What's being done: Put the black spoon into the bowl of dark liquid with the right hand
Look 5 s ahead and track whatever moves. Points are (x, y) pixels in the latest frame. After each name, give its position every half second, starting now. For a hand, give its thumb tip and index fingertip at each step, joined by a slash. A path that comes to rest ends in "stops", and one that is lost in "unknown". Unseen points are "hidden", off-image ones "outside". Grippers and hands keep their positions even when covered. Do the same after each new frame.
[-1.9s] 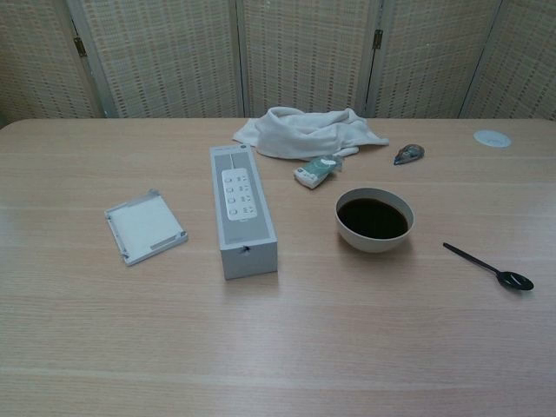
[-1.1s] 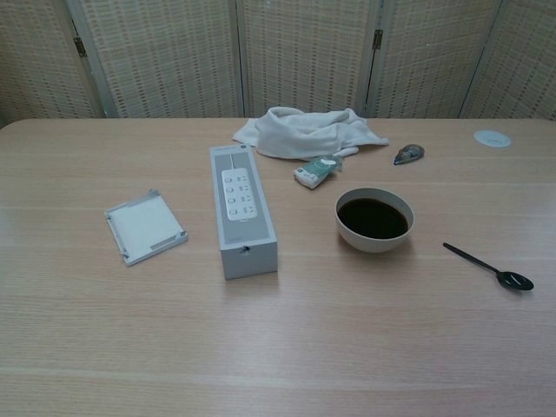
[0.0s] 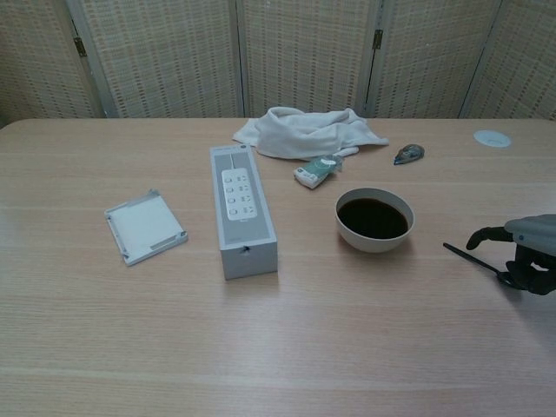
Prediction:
black plastic spoon: (492, 268) (488, 269) (487, 281) (489, 281) (489, 281) (489, 281) (489, 281) (489, 281) (490, 282) (495, 277) (512, 242)
right robot hand: (507, 264)/(468, 248) (495, 269)/(457, 255) (483, 290)/(441, 279) (500, 274)/(462, 247) (499, 269)/(484, 243) (479, 288)/(468, 268) (474, 291)/(464, 275) (471, 291)/(463, 280) (468, 290)/(465, 283) (473, 284)/(472, 277) (493, 247)/(492, 238)

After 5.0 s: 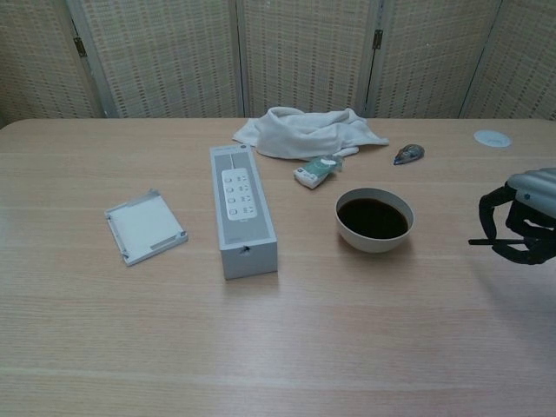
black plastic spoon: (512, 242) (469, 190) (388, 176) (358, 189) (345, 200) (358, 203) (359, 202) (354, 208) (364, 209) (355, 208) (355, 215)
right robot hand: (493, 247)/(492, 238) (453, 183)/(452, 176) (376, 165)/(377, 160) (347, 177)/(348, 172) (334, 189)/(335, 183) (347, 192)/(347, 187) (346, 192)/(346, 186) (339, 200)/(340, 194) (350, 203)/(350, 196) (340, 202)/(340, 196) (339, 210)/(339, 204)

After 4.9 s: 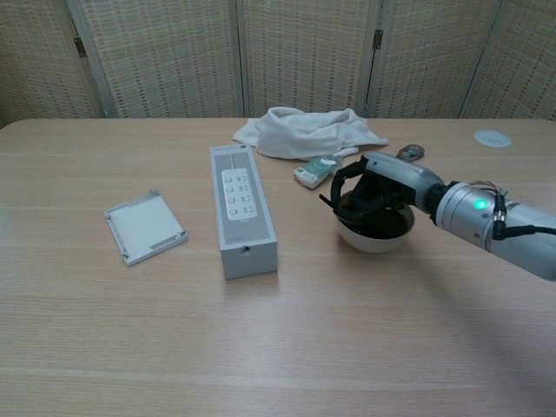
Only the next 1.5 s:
black plastic spoon: (351, 215) (369, 212) (369, 215) (364, 219)
right robot hand: (334, 211)/(334, 205) (359, 206)/(357, 199) (385, 201)/(373, 160) (472, 186)/(443, 116)

